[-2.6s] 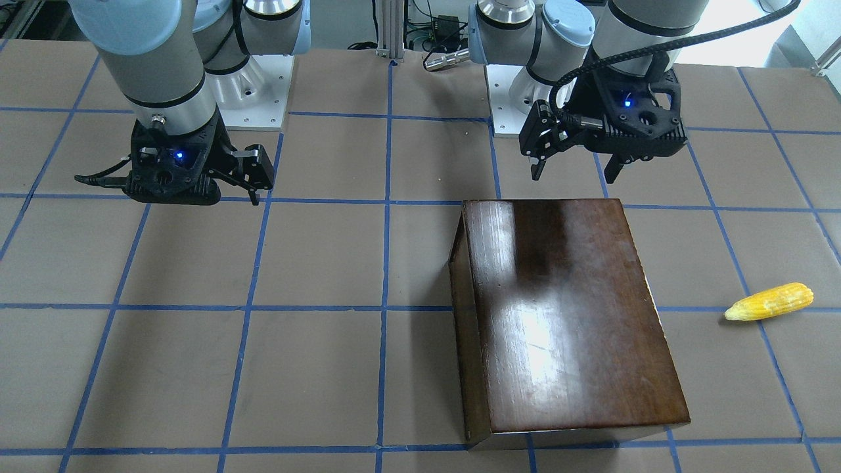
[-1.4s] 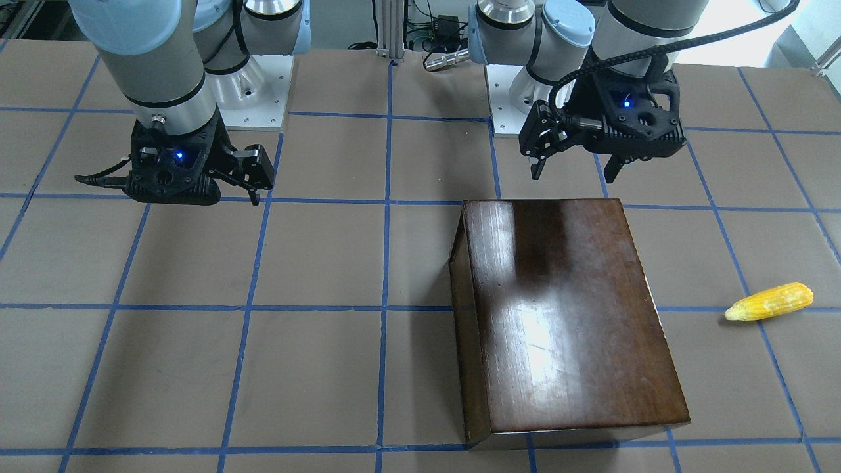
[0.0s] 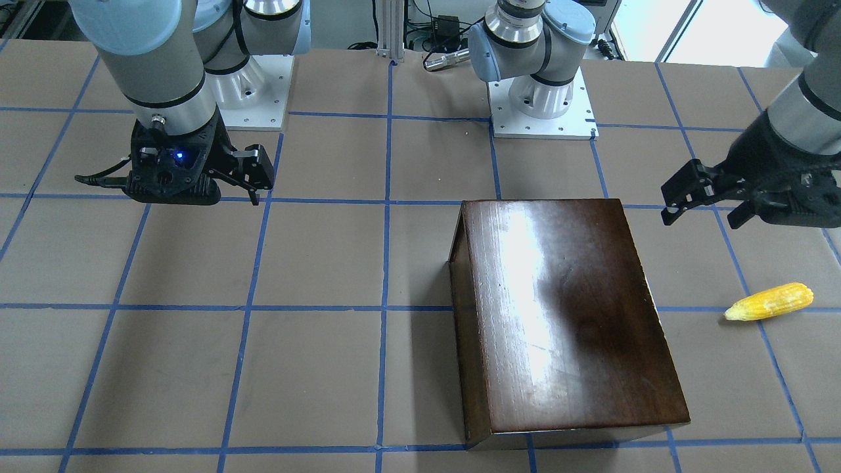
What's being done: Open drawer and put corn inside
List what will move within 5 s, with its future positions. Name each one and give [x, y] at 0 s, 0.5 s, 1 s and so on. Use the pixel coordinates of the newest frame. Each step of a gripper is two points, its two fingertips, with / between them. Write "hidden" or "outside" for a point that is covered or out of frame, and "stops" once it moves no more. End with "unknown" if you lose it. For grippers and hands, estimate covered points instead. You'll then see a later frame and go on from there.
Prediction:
robot's left gripper: [727, 225]/[666, 222] [744, 248]/[693, 243] [728, 269]/[684, 264] [714, 287]/[676, 282] [710, 300]/[673, 296] [701, 307]/[667, 303] [696, 312]/[662, 308] [692, 315]/[658, 311] [684, 316]/[650, 312] [680, 321]/[646, 317] [675, 323]/[641, 318]

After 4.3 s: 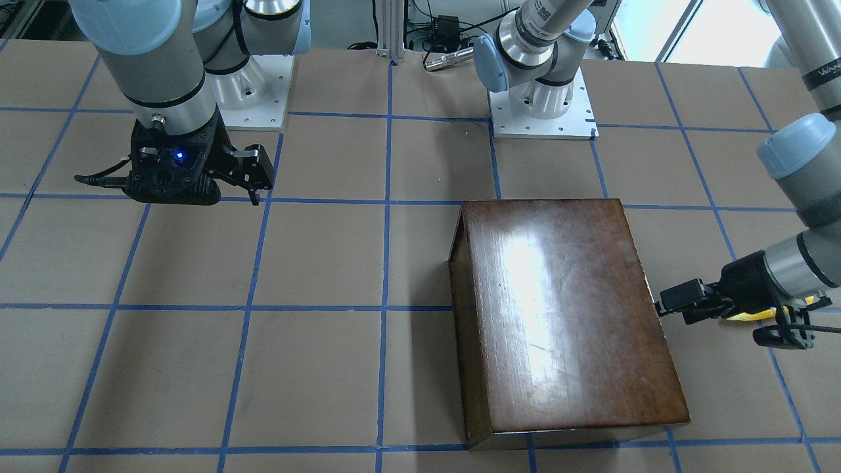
wooden drawer with pale interior: hidden hidden hidden [594, 315] [600, 315] [606, 314] [613, 314] [622, 313] [632, 312] [638, 311] [642, 311]
robot's left gripper: [681, 319]/[646, 314] [677, 323]/[642, 318] [675, 323]/[640, 318] [678, 323]/[643, 319] [694, 317]/[656, 314] [699, 318]/[661, 315] [704, 318]/[665, 315] [713, 315]/[674, 314] [728, 311]/[689, 311] [738, 306]/[698, 307] [743, 305]/[703, 306]

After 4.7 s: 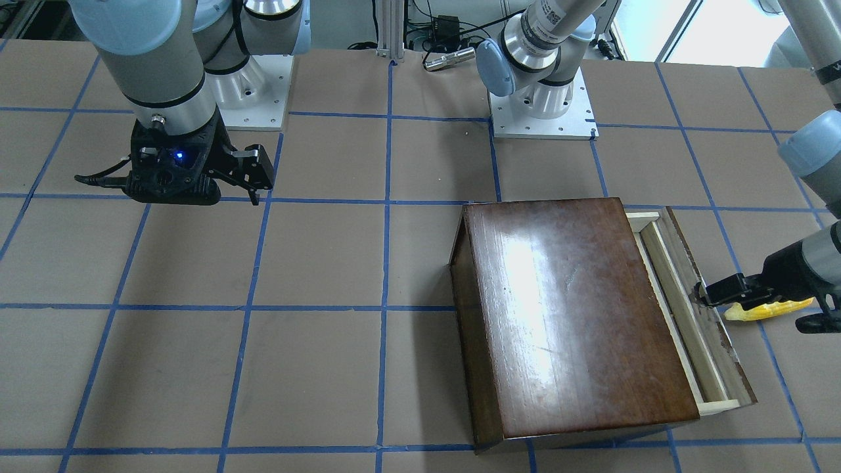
robot's left gripper: [740, 305]/[700, 306] [746, 305]/[706, 306] [748, 304]/[708, 305] [750, 304]/[710, 305] [750, 303]/[710, 304] [754, 300]/[712, 302] [759, 300]/[718, 301] [774, 298]/[729, 298] [793, 291]/[741, 277] [799, 288]/[755, 256] [800, 294]/[765, 255]

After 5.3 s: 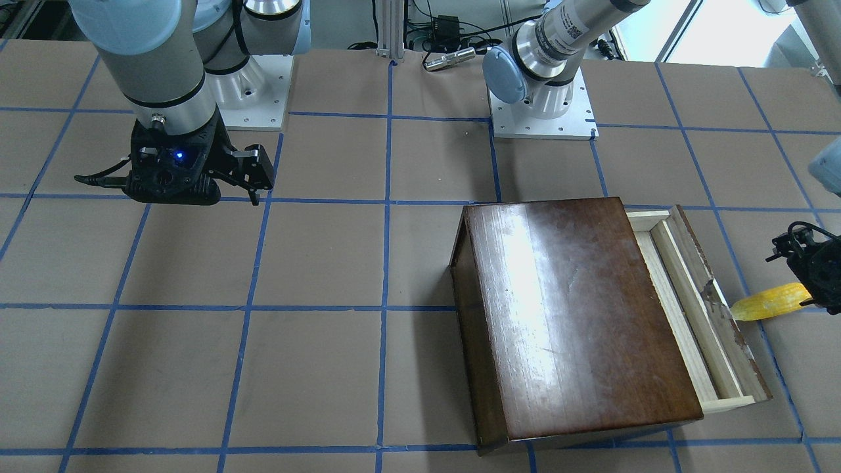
yellow corn cob: [770, 302] [770, 302] [770, 302] [769, 304] [769, 306] [773, 311] [798, 315] [811, 295] [802, 271] [776, 273] [746, 280]
robot's left gripper: [801, 301]/[770, 261] [789, 318]/[763, 277] [783, 322]/[756, 282] [783, 321]/[757, 283] [773, 318]/[761, 300] [777, 322]/[764, 304] [798, 326]/[784, 312] [834, 295]/[817, 283] [804, 270]/[784, 260] [757, 263]/[738, 259] [713, 266]/[696, 267]

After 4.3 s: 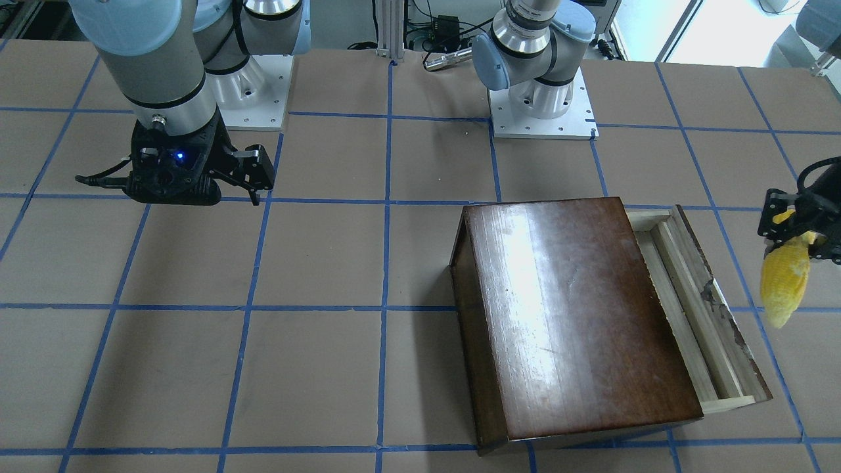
yellow corn cob: [786, 271] [755, 278] [725, 285] [695, 292] [695, 293] [688, 293] [680, 293] stops
robot's left gripper: [770, 264]/[749, 258] [729, 264]/[711, 264] [696, 271]/[680, 273] [686, 280]/[671, 281] [687, 281]/[671, 283] [696, 281]/[670, 283] [716, 277]/[671, 280] [723, 267]/[672, 271] [693, 234]/[631, 231] [642, 201]/[577, 196] [610, 174]/[544, 167]

